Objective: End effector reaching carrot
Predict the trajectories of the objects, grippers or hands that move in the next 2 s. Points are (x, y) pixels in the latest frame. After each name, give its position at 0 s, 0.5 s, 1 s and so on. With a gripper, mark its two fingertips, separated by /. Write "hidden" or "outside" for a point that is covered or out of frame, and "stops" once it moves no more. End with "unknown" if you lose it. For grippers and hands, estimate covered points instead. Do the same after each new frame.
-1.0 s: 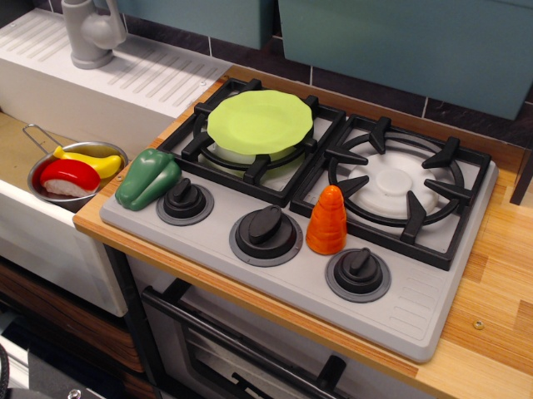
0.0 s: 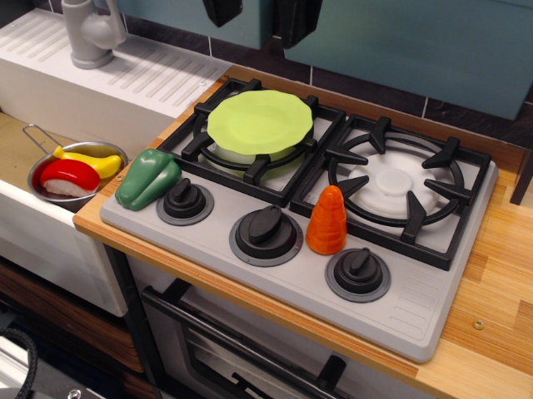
black robot gripper: (222, 25)/(291, 47) (235, 80)/(307, 105) (238, 95)/(310, 121) (273, 146)/(348, 172) (294, 176)/(371, 203)

